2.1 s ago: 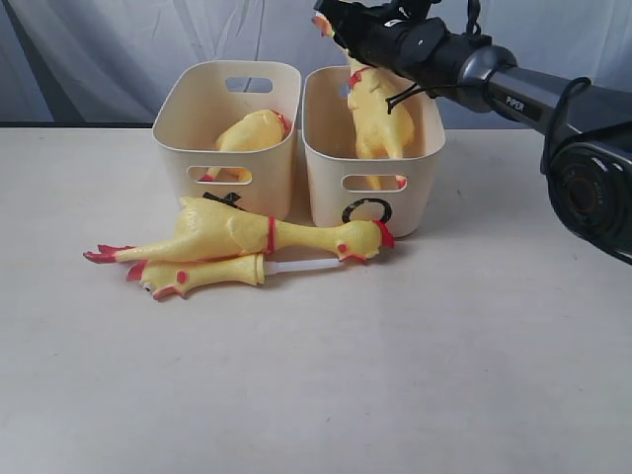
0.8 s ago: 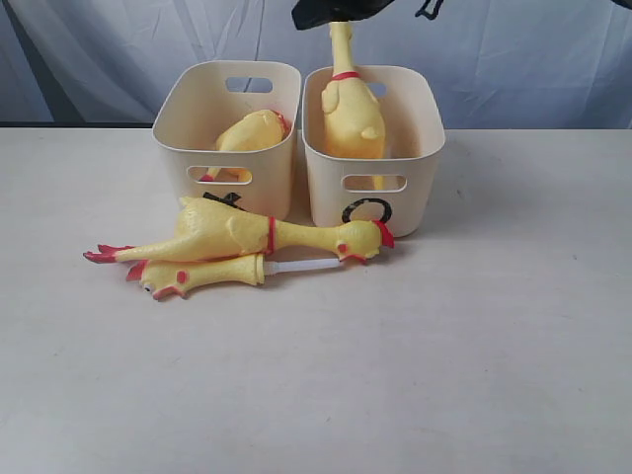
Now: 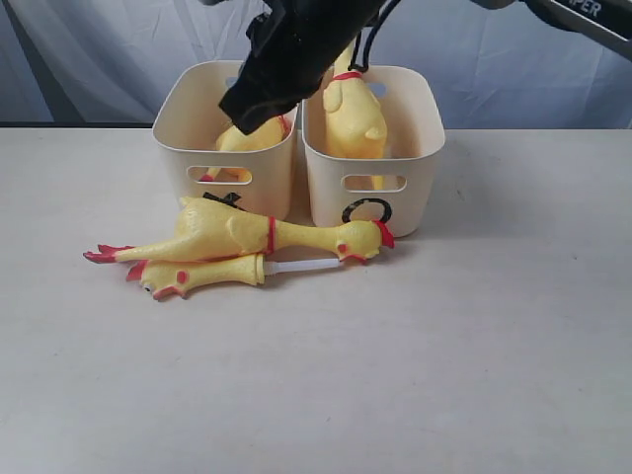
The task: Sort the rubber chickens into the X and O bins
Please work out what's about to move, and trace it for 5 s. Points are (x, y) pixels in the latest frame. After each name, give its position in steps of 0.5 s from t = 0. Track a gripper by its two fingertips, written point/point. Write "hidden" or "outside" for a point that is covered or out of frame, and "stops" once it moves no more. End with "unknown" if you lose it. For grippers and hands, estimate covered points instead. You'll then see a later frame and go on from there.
robot's right gripper: (234, 126)/(234, 126) (278, 209)/(278, 209) (302, 238)/(302, 238) (303, 267)/(306, 235) (297, 256)/(301, 225) (303, 262)/(307, 221) (306, 252)/(310, 212) (309, 262)/(312, 222) (311, 263)/(313, 224) (307, 251)/(312, 212) (307, 251)/(312, 212)

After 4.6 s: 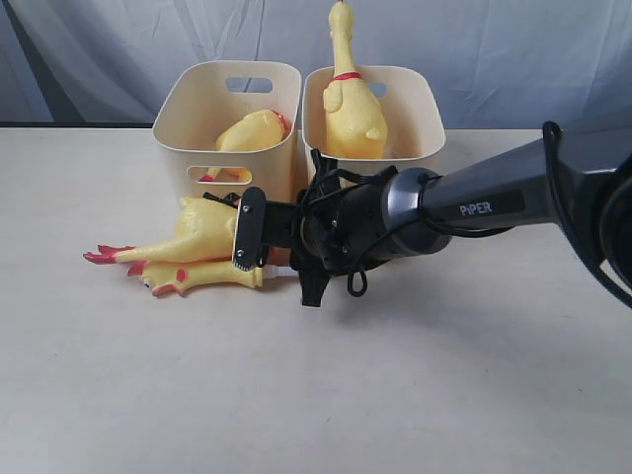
whole yellow rubber chicken: (243, 236) (243, 236) (243, 236) (246, 235) (225, 217) (223, 167) (226, 113) (292, 50) (390, 4) (413, 8) (419, 22)
rubber chicken head with white tube: (214, 275) (214, 275) (214, 275) (214, 275) (201, 281) stops
robot's right gripper: (307, 251)/(312, 212) (307, 252)/(312, 213) (313, 259)/(316, 225) (317, 246)/(319, 230) (298, 228)/(300, 213) (307, 211)/(311, 195) (304, 173)/(310, 156) (408, 65)/(415, 47) outside outside outside

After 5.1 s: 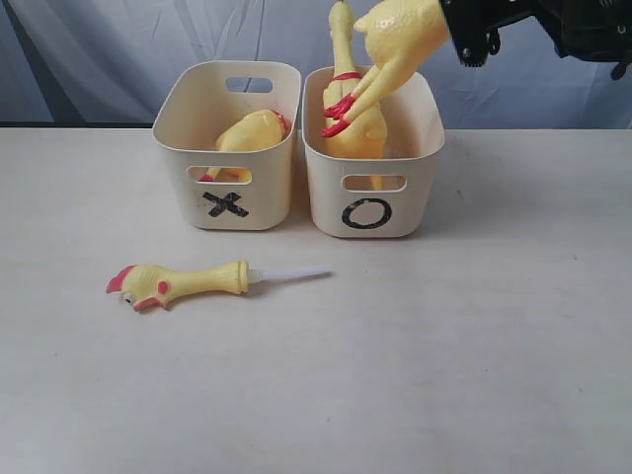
whole yellow rubber chicken: (419, 25) (416, 37) (411, 56) (406, 73) (403, 89) (403, 96) (406, 103) (412, 112) (416, 112) (420, 112) (421, 112)
robot's right gripper: outside outside outside (490, 9)/outside (480, 32)/(474, 19) (476, 41)/(470, 28) (481, 44)/(475, 30) (484, 57)/(470, 22) (488, 59)/(470, 5) (498, 48)/outside (514, 41)/outside

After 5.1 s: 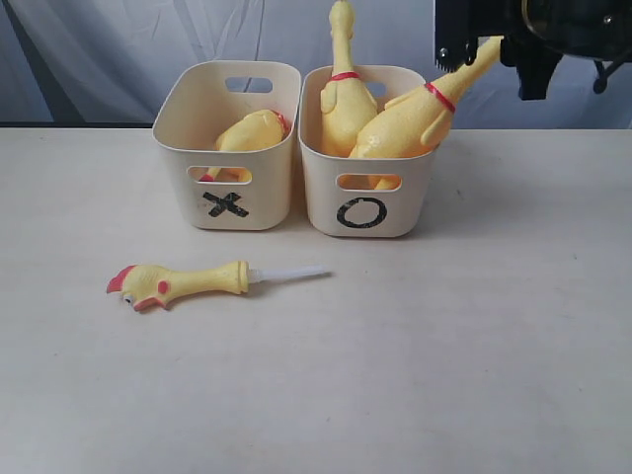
rubber chicken head with white tube: (199, 282) (199, 282) (199, 282) (199, 282) (199, 282) (199, 282) (199, 282) (199, 282) (199, 282) (194, 287) (185, 296)
robot's left gripper: outside outside outside outside (31, 207)/(64, 246) (111, 181)/(143, 229) (171, 230)/(187, 275) (201, 248)/(209, 292) (209, 254)/(214, 297) (211, 262)/(215, 304) (212, 282)/(214, 299)
robot's right gripper: (516, 36)/outside outside (618, 15)/(619, 15) outside outside outside outside stops

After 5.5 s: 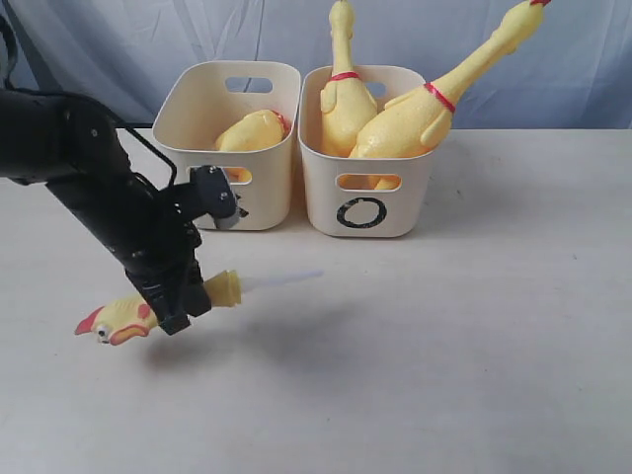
rubber chicken head with white tube: (176, 304) (173, 230) (200, 56) (223, 60) (216, 81) (211, 112) (209, 138) stops
robot's left gripper: (201, 300)/(204, 315) (194, 201)/(207, 211) (211, 20)/(228, 26) (236, 33)/(250, 38) (215, 66)/(228, 71) (213, 80)/(237, 89) (209, 76)/(242, 89) (206, 86)/(220, 94) (153, 130)/(164, 137) (73, 148)/(87, 156) outside

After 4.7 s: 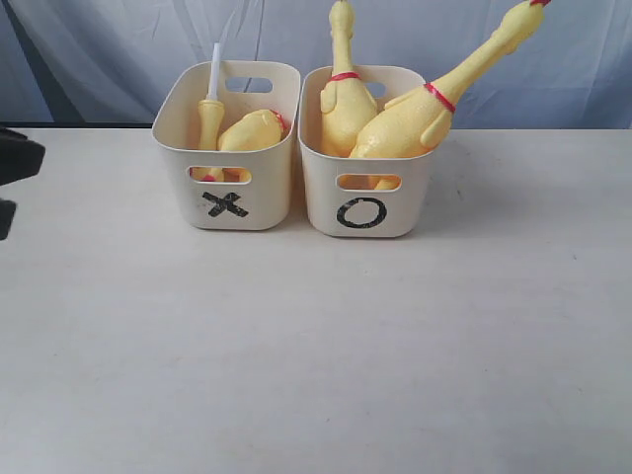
robot's left gripper: (27, 146)/(42, 156) outside outside outside outside outside outside outside outside outside outside

